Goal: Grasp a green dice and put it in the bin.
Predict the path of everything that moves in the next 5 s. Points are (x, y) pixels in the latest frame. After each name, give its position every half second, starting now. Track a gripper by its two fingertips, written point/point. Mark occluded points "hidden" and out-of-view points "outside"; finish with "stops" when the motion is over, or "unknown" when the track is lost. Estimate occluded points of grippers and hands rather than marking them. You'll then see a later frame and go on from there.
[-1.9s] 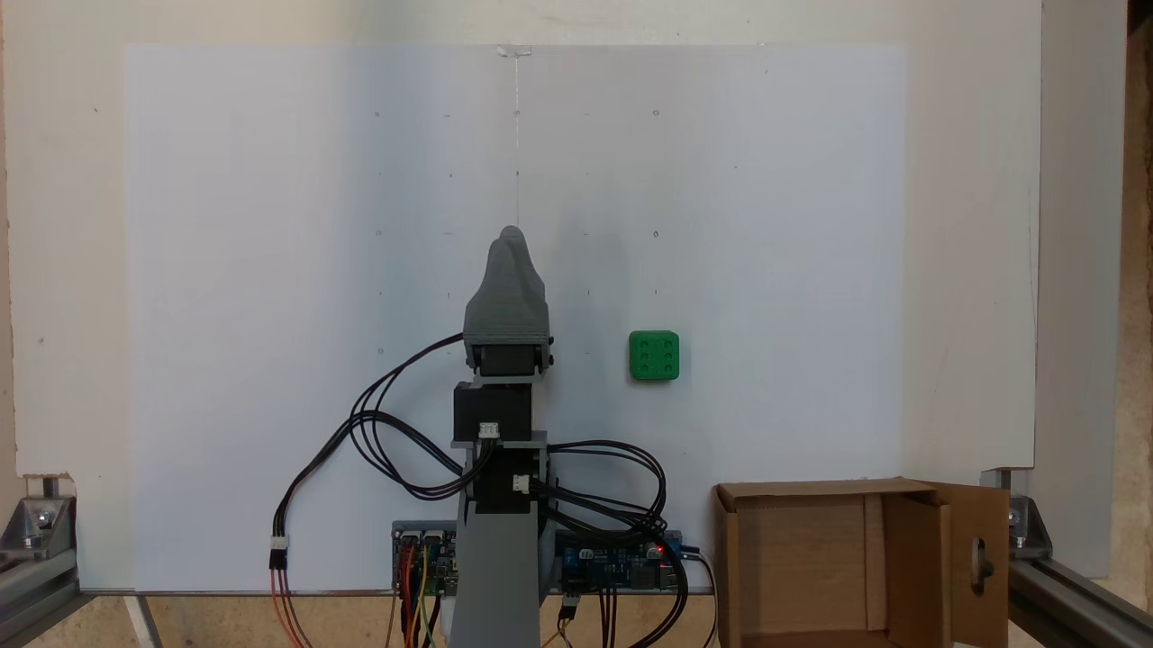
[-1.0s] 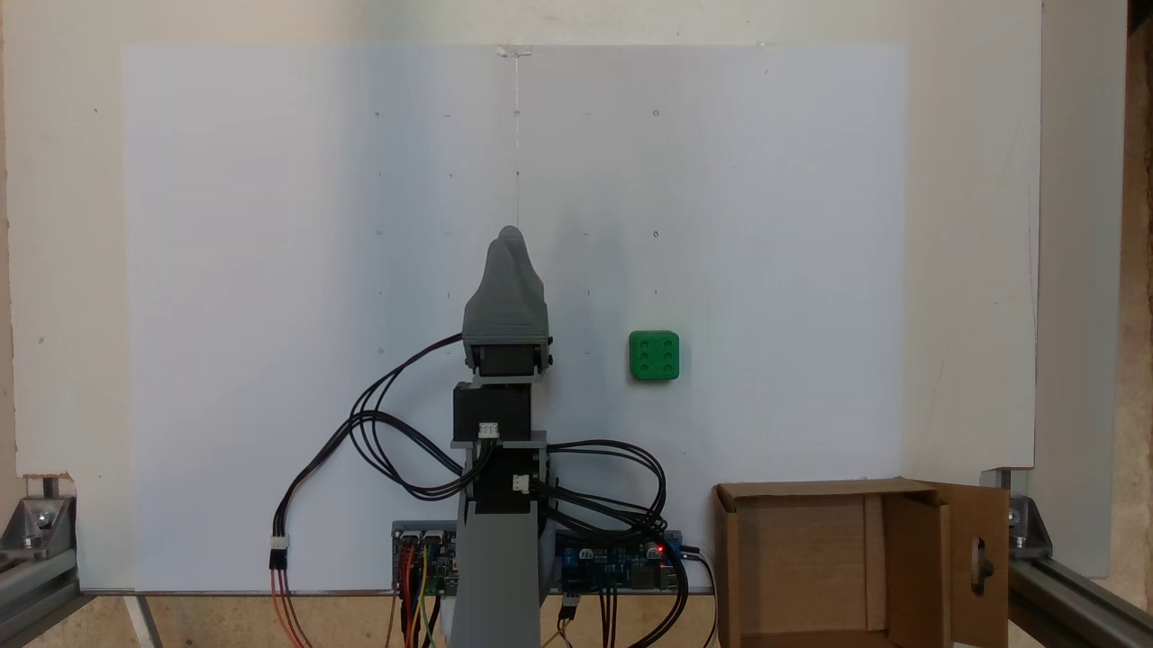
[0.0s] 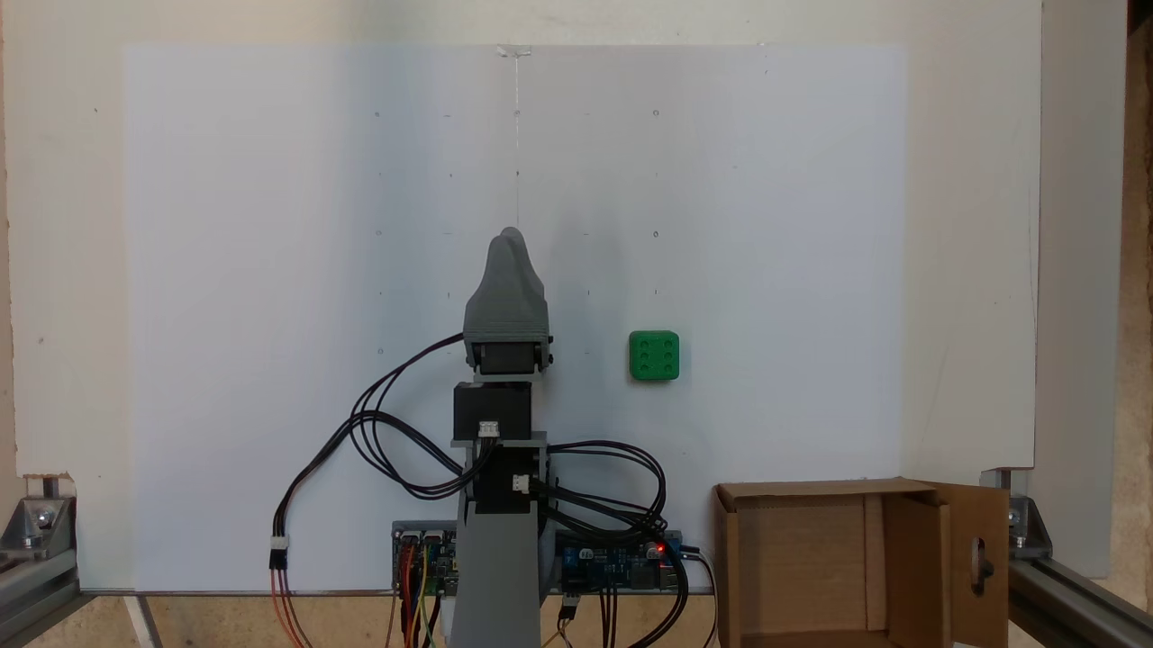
grey robot gripper: (513, 229)/(501, 238) (521, 212)/(519, 203) (543, 249)/(544, 238) (583, 316)/(588, 301) (611, 354)/(617, 323) (659, 353)/(669, 307) (668, 356)/(678, 305) (665, 362)/(674, 309) (660, 366)/(667, 312) (653, 368)/(654, 313) (653, 367)/(652, 308)

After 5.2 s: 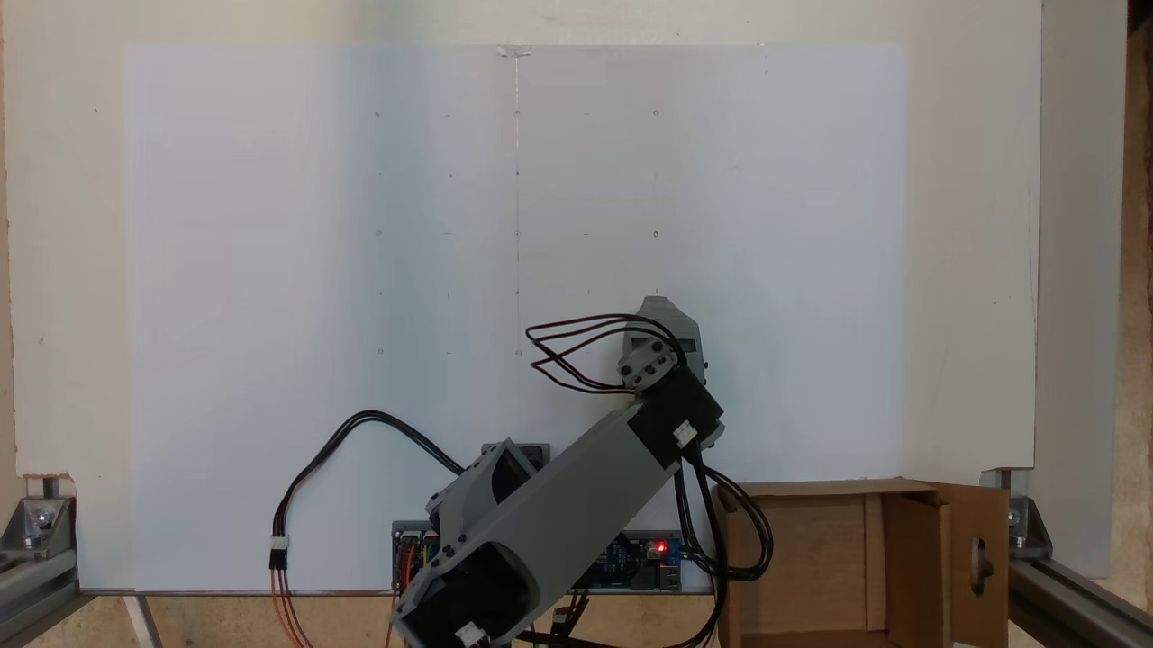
grey robot gripper: (654, 365)/(654, 304) (659, 367)/(661, 301) (654, 374)/(654, 307) (657, 374)/(660, 302) (657, 375)/(662, 301) (656, 377)/(660, 301) (659, 374)/(666, 297) (658, 375)/(665, 307) (656, 378)/(661, 331) stops

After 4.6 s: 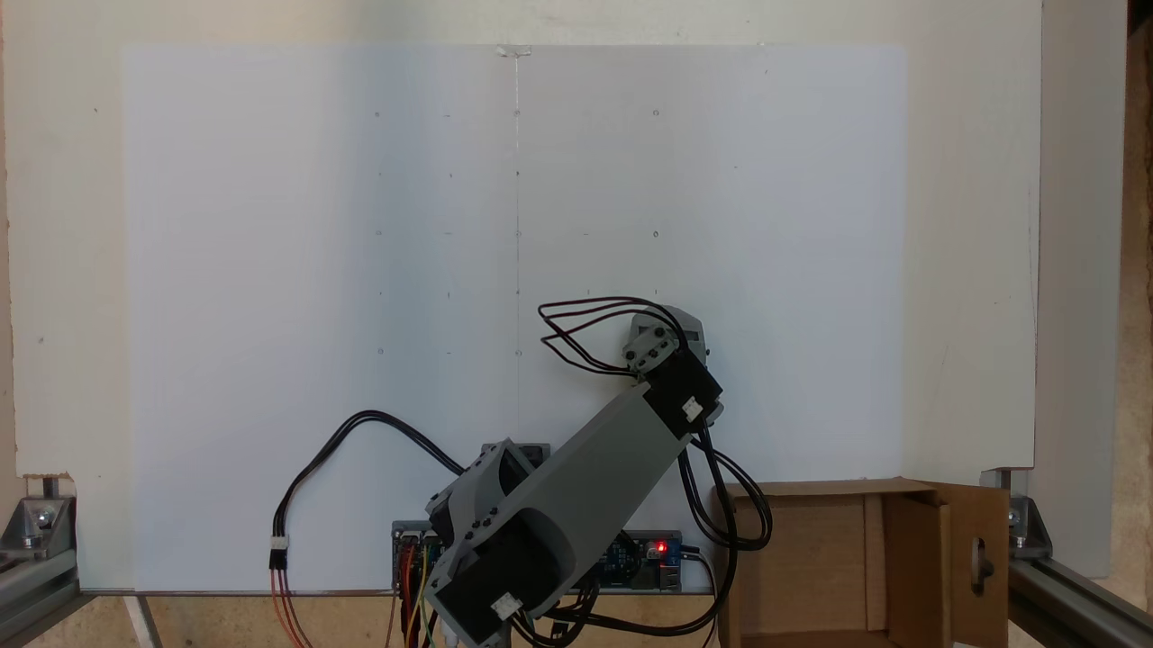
green dice: hidden hidden hidden hidden hidden (798, 448) (820, 547) (838, 587) (858, 600) stops
grey robot gripper: (656, 376)/(659, 329) (653, 379)/(658, 332) (651, 382)/(656, 335) (649, 357)/(657, 311) (709, 376)/(727, 333) (789, 469)/(807, 429) (817, 569)/(824, 528) (833, 608)/(854, 572) (920, 527)/(957, 498) (767, 258)/(790, 230) (600, 147)/(606, 124)

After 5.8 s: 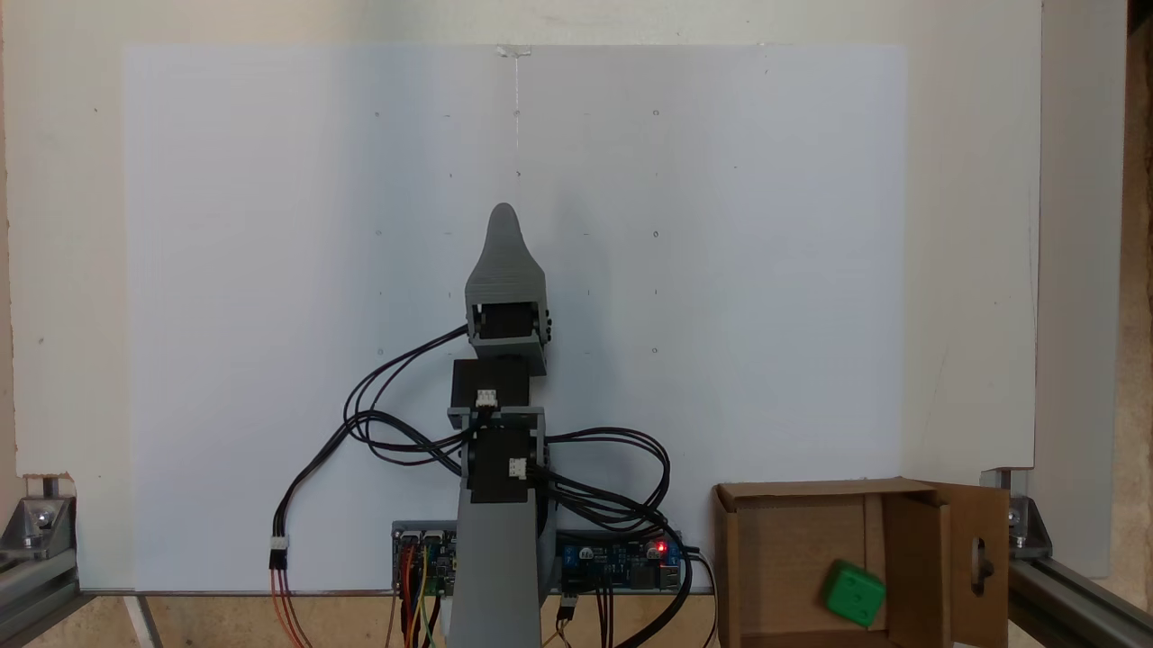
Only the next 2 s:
grey robot gripper: (504, 214)/(503, 203) (511, 221)/(502, 219) (517, 229)/(501, 234) stops

